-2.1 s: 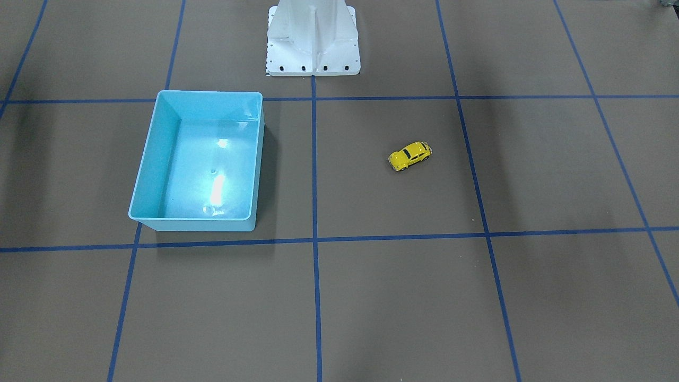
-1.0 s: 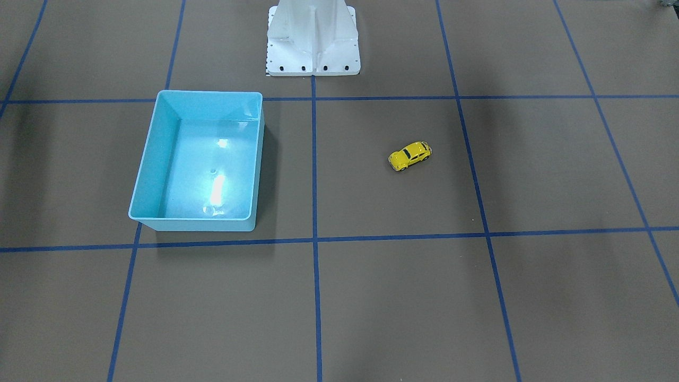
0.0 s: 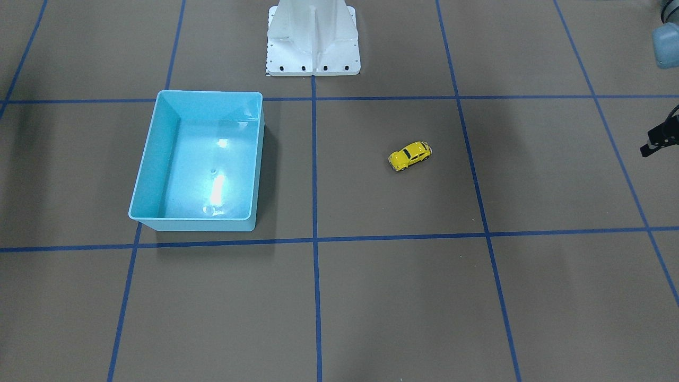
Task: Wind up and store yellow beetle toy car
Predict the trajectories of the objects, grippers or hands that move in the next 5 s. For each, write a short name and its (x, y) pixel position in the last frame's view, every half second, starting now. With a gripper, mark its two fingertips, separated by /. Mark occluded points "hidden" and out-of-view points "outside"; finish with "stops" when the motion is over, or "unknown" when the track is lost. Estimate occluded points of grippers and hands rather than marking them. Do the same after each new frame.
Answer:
yellow beetle toy car: (410, 156) (410, 156) (410, 156) (410, 156) (410, 156) (410, 156) (410, 156) (410, 156) (410, 156) (422, 162) (434, 169)
robot's left gripper: (638, 172)/(596, 162) (559, 188)/(518, 170) (520, 183)/(483, 164) (486, 179)/(456, 156) (455, 172)/(432, 145) (423, 159)/(403, 133) (412, 163)/(393, 137) (408, 170)/(391, 143) (405, 174)/(390, 146) (403, 170)/(393, 154) (408, 171)/(399, 156)

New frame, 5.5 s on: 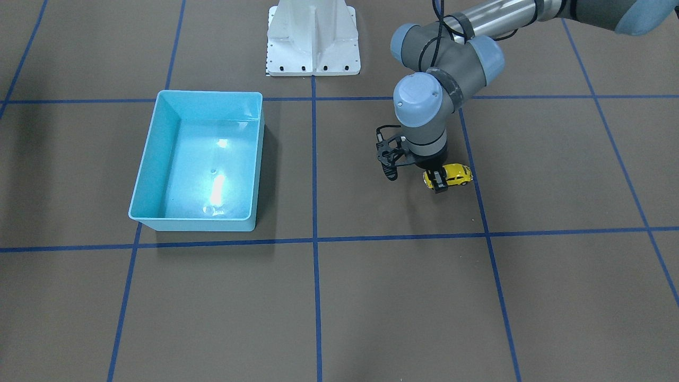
yellow beetle toy car: (448, 176) (452, 179) (455, 182) (461, 184) (465, 185) (464, 186) (464, 188) (464, 189) (466, 189) (469, 189) (477, 188)
robot's left gripper: (443, 193)/(437, 176) (454, 202)/(450, 183) (447, 195)/(444, 176) (448, 195)/(445, 177) (455, 195)/(452, 177) (452, 197)/(450, 179) (452, 198)/(450, 180) (452, 200)/(450, 182) (454, 200)/(452, 182) (457, 199)/(456, 182) (465, 199)/(463, 182)

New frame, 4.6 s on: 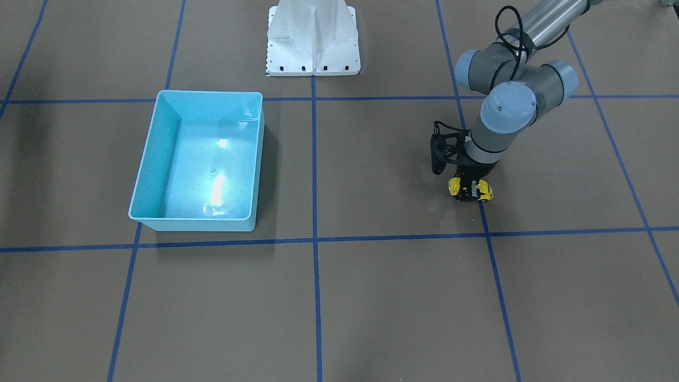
yellow beetle toy car: (470, 189) (479, 188) (485, 188) (492, 187) (499, 187) (505, 186) (512, 185) (515, 183) (518, 181) (520, 179) (495, 175)
robot's left gripper: (458, 199)/(456, 182) (466, 199)/(464, 181) (473, 198)/(471, 181) (481, 198)/(478, 181) (487, 197)/(484, 180) (494, 196)/(491, 179) (499, 195)/(496, 178) (502, 194)/(499, 177) (506, 190)/(503, 174) stops

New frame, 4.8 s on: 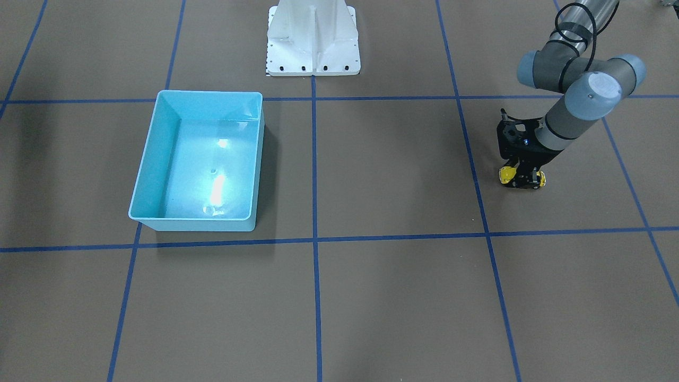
yellow beetle toy car: (522, 177) (431, 168) (345, 160) (329, 157) (314, 153) (298, 150) stops
robot's left gripper: (508, 187)/(505, 171) (510, 192)/(506, 162) (510, 192)/(506, 162) (513, 193)/(508, 163) (549, 201)/(536, 170) (612, 208)/(576, 181) (667, 185)/(627, 170) outside outside stops
robot's right gripper: outside outside outside outside outside outside (42, 203)/outside (172, 155)/(120, 169) (247, 84)/(220, 118) (278, 93)/(272, 125) (297, 110)/(297, 139)

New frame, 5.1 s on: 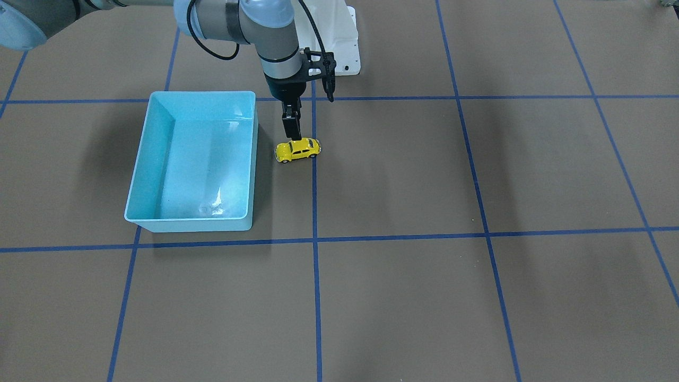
yellow beetle toy car: (298, 150) (298, 150) (298, 150) (300, 148) (302, 145) (300, 143) (279, 149) (190, 181) (194, 174) (197, 167) (200, 166)
robot's right gripper: (298, 114)/(299, 143) (296, 123)/(300, 151) (294, 129)/(298, 157) (298, 140)/(302, 167) (300, 145)/(302, 161) (316, 125)/(318, 141) (290, 143)/(291, 162) (194, 172)/(193, 194) (190, 161)/(187, 181) (201, 158)/(199, 177) (204, 154)/(203, 173)

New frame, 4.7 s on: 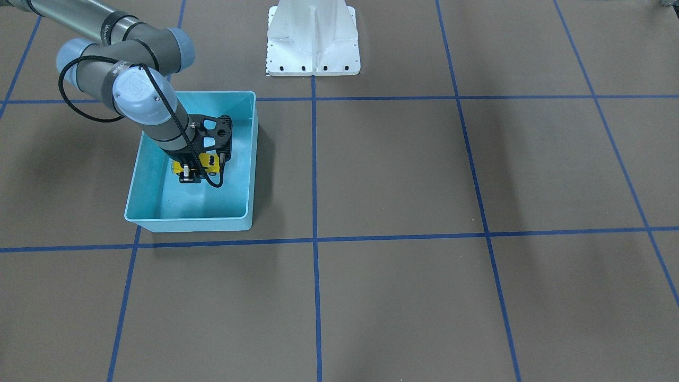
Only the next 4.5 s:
robot's right gripper: (203, 156)/(202, 175) (204, 151)/(202, 174) (200, 146)/(195, 181) (158, 153)/(119, 188) (5, 185)/outside outside outside outside outside outside

